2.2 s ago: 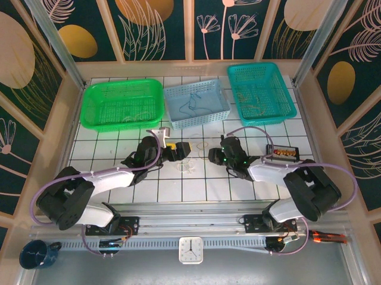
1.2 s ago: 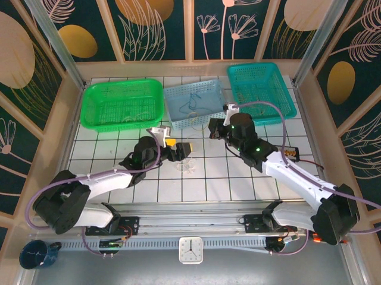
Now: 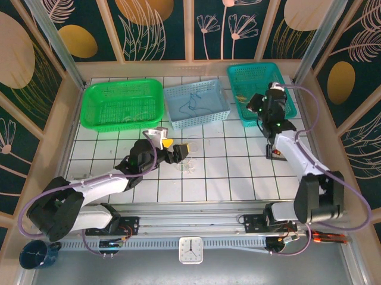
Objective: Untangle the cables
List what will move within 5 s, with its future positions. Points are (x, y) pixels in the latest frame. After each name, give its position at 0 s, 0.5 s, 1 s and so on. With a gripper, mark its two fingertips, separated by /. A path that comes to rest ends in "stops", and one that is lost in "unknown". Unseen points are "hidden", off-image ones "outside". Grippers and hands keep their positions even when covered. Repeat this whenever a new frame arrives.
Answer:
yellow cable: (242, 100) (259, 100) hidden (258, 109) stops
white cable: (196, 144) (196, 144) (196, 144) (196, 144) (196, 144) (195, 143) (194, 140) (196, 132) (195, 136) (191, 140) (189, 134)
robot's left gripper: (173, 141)/(188, 145) (173, 142)/(187, 145) (172, 144)/(187, 145) (170, 143)/(186, 144) (169, 143)/(184, 143) (168, 142)/(184, 142) (168, 140)/(184, 142) (172, 124)/(190, 133) (184, 124)/(195, 135) (194, 130)/(194, 130) (191, 117)/(191, 117)
robot's right gripper: (256, 97)/(256, 97) (269, 93)/(273, 96) (236, 100)/(244, 104) (210, 137)/(220, 140) (206, 140)/(216, 142) (211, 140)/(211, 140) (211, 116)/(211, 116) (209, 112)/(210, 112) (203, 119)/(203, 119) (199, 124)/(199, 124) (199, 126)/(207, 120)

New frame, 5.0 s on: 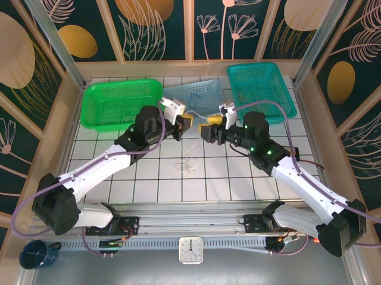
white cable: (189, 134) (178, 105) (151, 99) (131, 101) (131, 106) (135, 107) stops
white cable: (186, 166) (186, 166) (186, 166) (186, 166) (186, 166) (186, 166) (187, 161) (187, 148) (192, 142) (191, 140) (190, 120)
robot's left gripper: (191, 117)/(191, 117) (178, 90)/(178, 90) (147, 81)/(148, 81) (125, 84)/(125, 84) (113, 87)/(132, 83) (130, 99)/(147, 95) (141, 120)/(158, 117) (147, 127)/(163, 126) (169, 133)/(182, 139) (181, 135)/(195, 144) (190, 137)/(192, 138)
robot's right gripper: (199, 126)/(207, 120) (194, 136)/(203, 133) (188, 136)/(197, 132) (193, 135)/(203, 132) (195, 156)/(204, 154) (194, 160)/(202, 160) (194, 160)/(194, 160) (193, 139)/(193, 139) (197, 127)/(197, 127) (195, 124)/(195, 124) (198, 99)/(198, 99)

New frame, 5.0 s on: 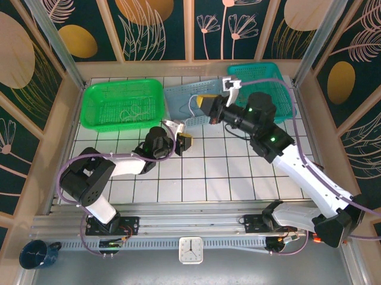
white cable: (190, 120) (199, 120) (208, 120) (206, 127) (195, 140) (192, 141) (188, 135) (185, 127) (185, 123) (184, 118) (173, 99)
robot's left gripper: (190, 137)/(192, 138) (186, 144)/(190, 146) (180, 146)/(191, 152) (178, 126)/(191, 136) (193, 116)/(200, 126) (198, 119)/(200, 122) (196, 113)/(196, 113) (195, 93)/(195, 93) (194, 85)/(194, 85) (194, 82)/(194, 83) (179, 53)/(179, 53)
robot's right gripper: (198, 98)/(198, 98) (219, 74)/(219, 74) (215, 84)/(216, 84) (212, 97)/(212, 97) (200, 111)/(200, 111) (193, 117)/(193, 117) (206, 121)/(214, 116) (207, 147)/(218, 143) (198, 155)/(208, 152) (187, 143)/(195, 140) (194, 147)/(194, 147)

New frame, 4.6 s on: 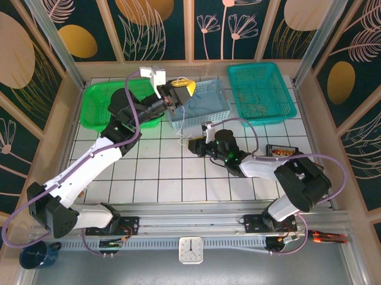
white cable: (183, 117) (170, 95) (157, 73) (143, 76) (134, 87) (135, 101) (138, 108) stops
robot's left gripper: (194, 82)/(194, 82) (170, 39)/(170, 39) (162, 12)/(162, 12) (131, 2)/(131, 2) (119, 18)/(119, 18) (129, 70)/(129, 70) (128, 84)/(136, 83) (119, 79)/(139, 77) (106, 110)/(128, 108) (101, 139)/(123, 135) (103, 134)/(125, 131)
robot's right gripper: (188, 142)/(192, 140) (196, 150)/(196, 150) (192, 141)/(201, 138) (207, 137)/(218, 135) (212, 137)/(224, 135) (213, 137)/(224, 135) (215, 136)/(226, 135) (220, 133)/(238, 131) (246, 128)/(268, 134) (264, 141)/(285, 149) (260, 132)/(281, 138)

